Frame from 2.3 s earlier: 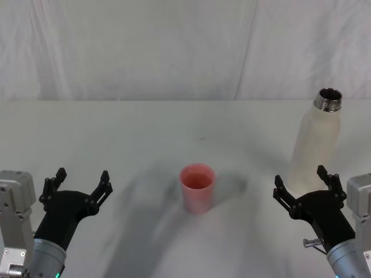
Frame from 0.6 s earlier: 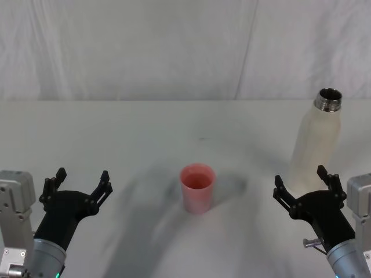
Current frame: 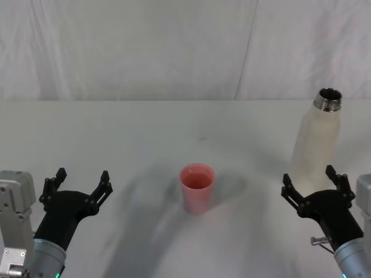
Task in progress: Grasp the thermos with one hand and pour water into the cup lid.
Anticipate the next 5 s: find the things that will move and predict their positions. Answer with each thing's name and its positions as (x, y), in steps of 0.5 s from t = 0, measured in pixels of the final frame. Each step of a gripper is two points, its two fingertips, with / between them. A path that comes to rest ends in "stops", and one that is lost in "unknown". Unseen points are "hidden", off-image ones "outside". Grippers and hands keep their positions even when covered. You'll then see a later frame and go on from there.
robot's right gripper: (286, 175)/(326, 169) (306, 166)/(347, 162) (314, 162)/(354, 162) (311, 161)/(351, 159) (306, 159)/(345, 157) (300, 154)/(338, 151) (297, 150)/(335, 147) (295, 148)/(332, 144) (295, 145)/(332, 141) stops

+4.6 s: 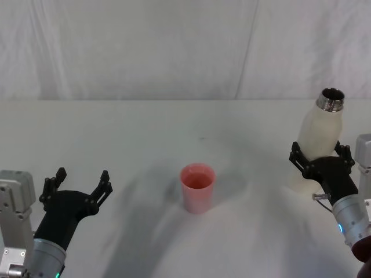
cream thermos bottle: (316, 144) (317, 144) (319, 142) (323, 136) (323, 123) (318, 115) (312, 106) (305, 102) (292, 107) (278, 117) (271, 126)
robot's right gripper: (295, 143)/(332, 140) (296, 143)/(331, 140) (297, 143)/(331, 140) (302, 135)/(338, 132) (304, 123)/(341, 117) (303, 123)/(340, 110) (296, 115)/(332, 97) (285, 113)/(318, 88) (276, 121)/(305, 94) (264, 133)/(287, 103) (256, 142)/(276, 112)

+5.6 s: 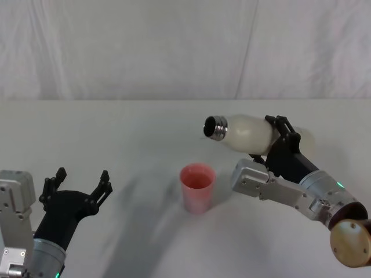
cream thermos bottle: (261, 136) (260, 140) (259, 143) (258, 142) (258, 140) (256, 139) (256, 139) (257, 137) (259, 136) stops
robot's right gripper: (250, 150)/(267, 119) (248, 157)/(262, 125) (250, 157)/(260, 126) (250, 155)/(259, 124) (251, 154)/(258, 122) (250, 153)/(257, 122) (248, 153)/(254, 122) (250, 151)/(255, 120) stops

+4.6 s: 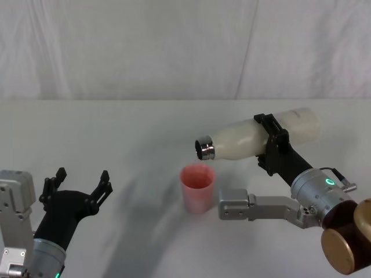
cream thermos bottle: (260, 135) (261, 134) (262, 134) (262, 132) (263, 130) (263, 129) (264, 127) (264, 127) (264, 126) (264, 125) (269, 119)
robot's right gripper: (253, 149)/(257, 118) (253, 149)/(257, 119) (255, 148)/(259, 117) (256, 147)/(259, 116) (256, 146)/(259, 115) (257, 144)/(261, 113) (258, 142)/(261, 111) (258, 142)/(261, 110) (257, 141)/(261, 110) (257, 141)/(263, 109) (253, 134)/(266, 102)

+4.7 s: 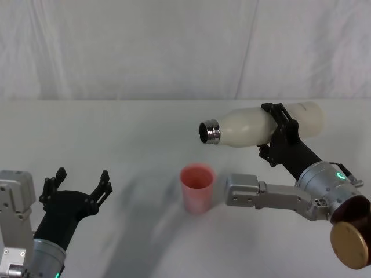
cream thermos bottle: (264, 125) (272, 115) (281, 105) (291, 100) (305, 100) (306, 112) (307, 124) (308, 137) (310, 139) stops
robot's right gripper: (255, 139)/(264, 107) (253, 130)/(269, 98) (257, 116)/(284, 85) (271, 108)/(306, 85) (283, 108)/(320, 94) (287, 118)/(323, 108) (286, 132)/(320, 123) (287, 139)/(320, 131) (289, 142)/(322, 134) stops

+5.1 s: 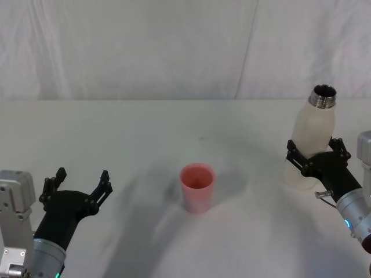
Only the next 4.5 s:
robot's right gripper: (290, 141)/(323, 134) (289, 142)/(324, 134) (289, 142)/(324, 134) (291, 142)/(326, 135) (293, 146)/(328, 139) (297, 152)/(333, 146) (288, 164)/(324, 156) (279, 178)/(315, 169) (268, 179)/(303, 169) (267, 179)/(302, 169)

